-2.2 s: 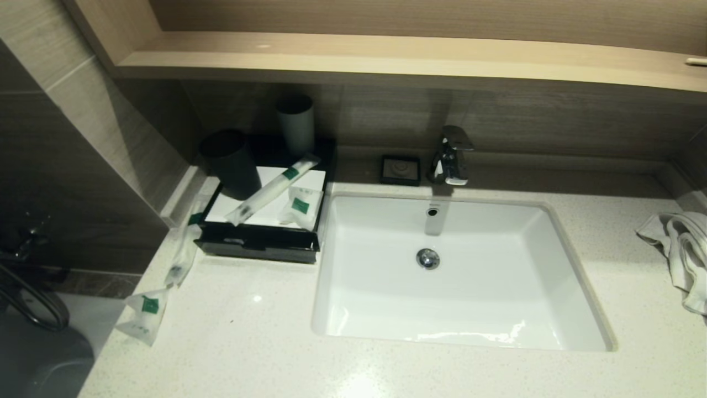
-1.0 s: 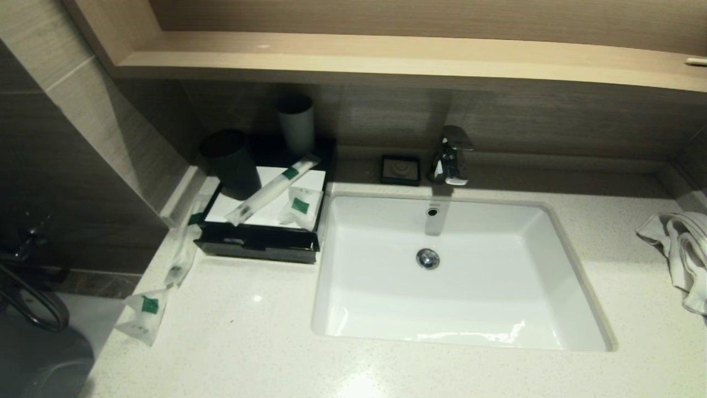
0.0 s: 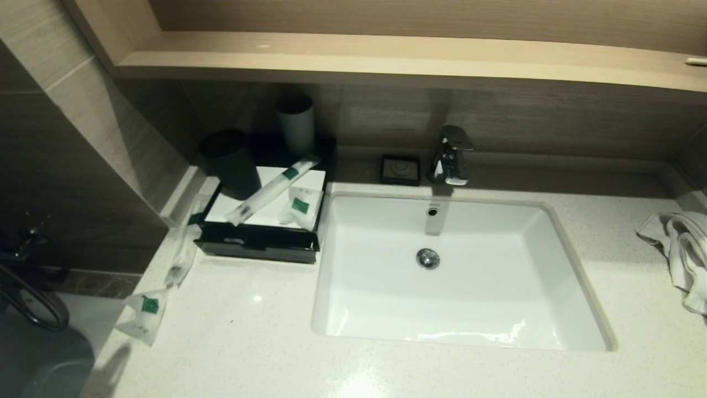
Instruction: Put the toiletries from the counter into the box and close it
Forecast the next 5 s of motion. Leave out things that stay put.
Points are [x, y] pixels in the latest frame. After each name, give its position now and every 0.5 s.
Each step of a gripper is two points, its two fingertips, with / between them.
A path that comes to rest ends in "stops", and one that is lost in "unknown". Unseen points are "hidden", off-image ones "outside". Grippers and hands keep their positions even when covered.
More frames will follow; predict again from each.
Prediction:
robot's left gripper: outside outside/[1, 278] [53, 282]/[55, 282] [83, 269]/[85, 269] [129, 260]/[131, 260] [171, 259]/[172, 259] [198, 259]/[199, 259] [216, 258]/[217, 258] [229, 255]/[230, 255] [237, 251]/[239, 251] [239, 257]/[241, 257]

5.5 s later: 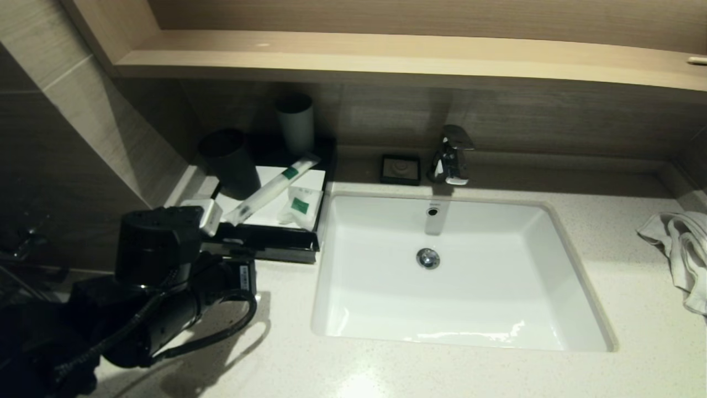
black box drawer: [266, 219] [266, 219] [266, 219] [266, 219] [266, 219] [266, 219] [266, 219] [266, 221] [265, 224] [264, 226] [260, 237]
robot's left gripper: [243, 258]/[244, 258] [245, 254]/[247, 254] [249, 249]/[251, 249] [251, 249]/[253, 249] [253, 247]/[255, 247] [254, 246]/[255, 246] [254, 246]/[255, 246] [255, 248]/[256, 248] [256, 248]/[257, 248] [256, 247]/[257, 247] [249, 262]/[250, 262]

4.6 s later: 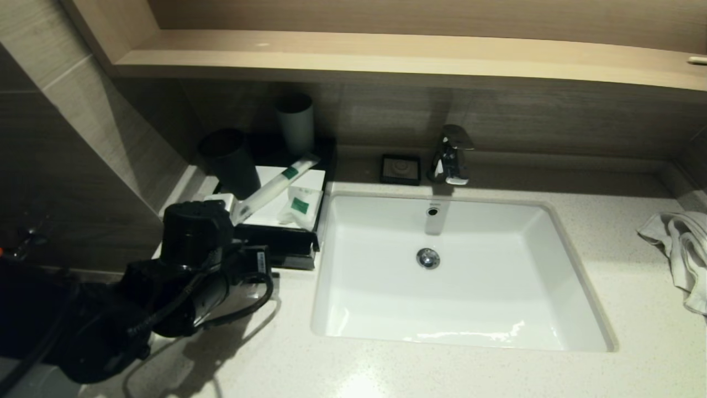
black box drawer: [264, 226] [260, 239] [259, 243] [254, 255] [250, 269] [248, 275] stops
white comb packet: hidden [246, 236] [244, 239] [239, 251] [234, 266] [232, 272] stops
robot's left gripper: [254, 249]/[256, 249] [249, 263]/[250, 263] [244, 267]/[245, 267] [235, 282]/[236, 282] [224, 301]/[225, 301] [214, 321]/[215, 321] [209, 321]/[210, 321] [207, 294]/[209, 294] [223, 252]/[225, 252] [244, 223]/[245, 223] [244, 211]/[245, 211]

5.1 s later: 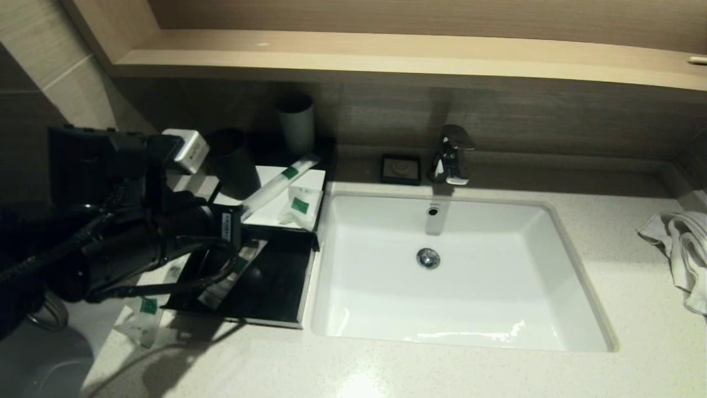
robot's left gripper: [238, 208]/[239, 209] [233, 210]/[235, 210] [230, 212]/[231, 212] [221, 205]/[253, 212] [218, 203]/[263, 213] [216, 204]/[265, 214] [218, 203]/[269, 214] [222, 205]/[272, 215] stops

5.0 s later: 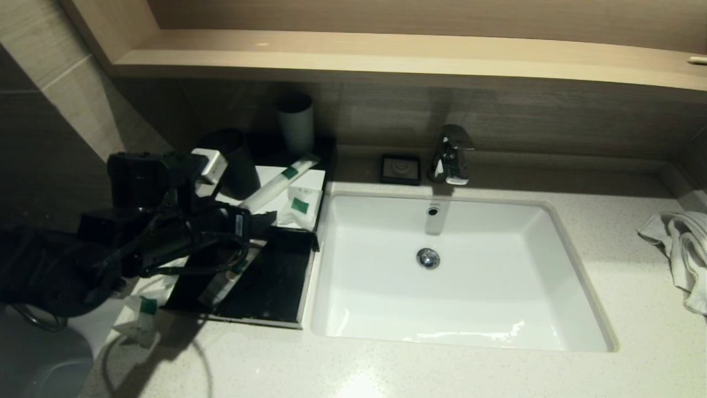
long white toothbrush packet: [273, 189] [273, 189] [273, 189] [267, 186] [266, 186] [268, 179] [253, 188] [233, 200] [211, 219] [183, 275] [171, 303]
robot's left gripper: [226, 204]/[275, 214] [226, 205]/[276, 216] [231, 203]/[273, 213] [252, 209]/[253, 209] [250, 208]/[251, 208] [250, 199]/[251, 199] [240, 195]/[242, 195] [215, 212]/[217, 212] [177, 250]/[178, 250] [137, 314]/[139, 314] [126, 341]/[128, 342]

